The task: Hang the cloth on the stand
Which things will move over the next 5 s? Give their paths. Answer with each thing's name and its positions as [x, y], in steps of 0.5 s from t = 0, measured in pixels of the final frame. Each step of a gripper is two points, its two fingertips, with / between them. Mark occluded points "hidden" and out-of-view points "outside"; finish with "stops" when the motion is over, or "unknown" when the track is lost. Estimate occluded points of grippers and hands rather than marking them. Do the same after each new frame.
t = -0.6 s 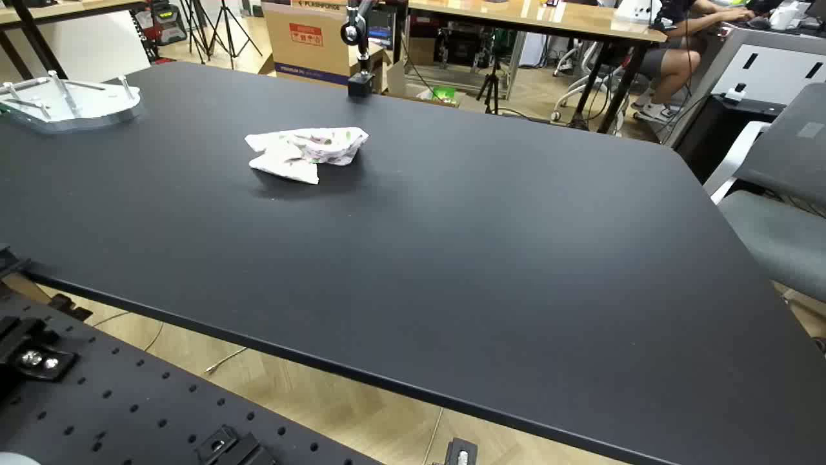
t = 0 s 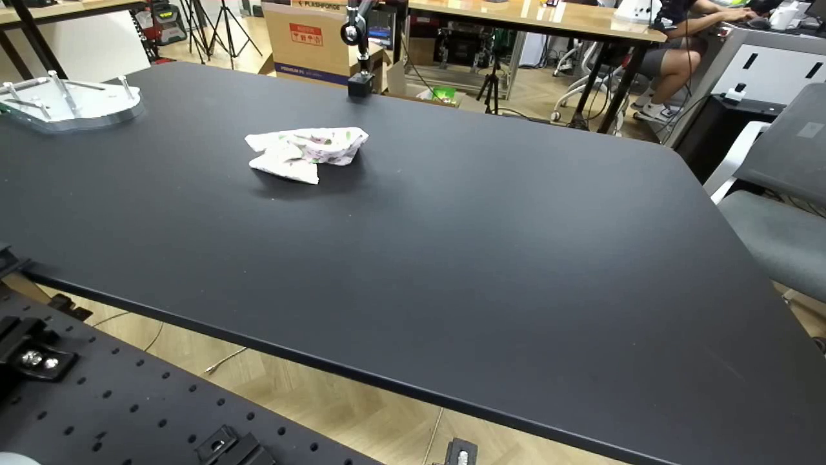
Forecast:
white patterned cloth: [305, 151] [305, 151] [305, 151] [305, 151] [305, 151] [305, 151] [308, 152] [316, 149] [291, 143] [262, 121] [284, 74]
gripper: outside outside [374, 76]/[316, 64] [350, 123]/[301, 113] [334, 131]/[292, 120] [319, 144]/[280, 132] [314, 149]/[295, 143] [313, 140]/[312, 140] [323, 126]/[321, 125] [240, 102]/[238, 101] [283, 45]/[281, 45]

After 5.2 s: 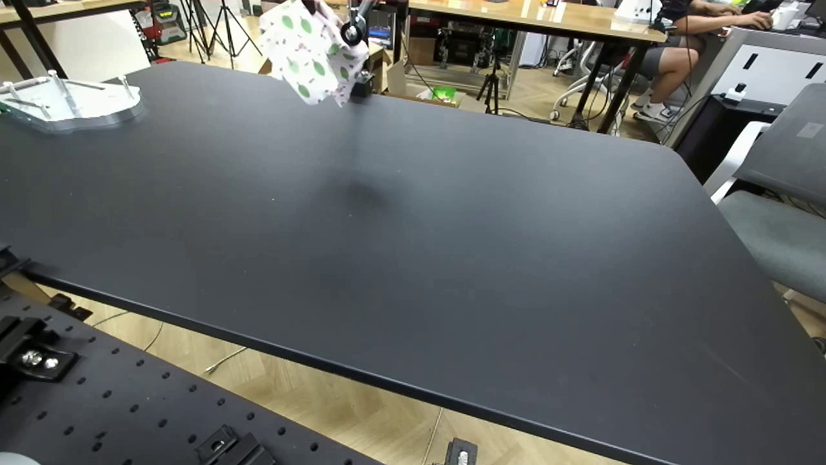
white patterned cloth: [312, 52] [344, 6] [356, 8] [366, 14] [377, 19] [366, 22] [360, 18] stops
gripper: [309, 17]/[307, 16] outside outside outside outside outside outside outside outside outside outside

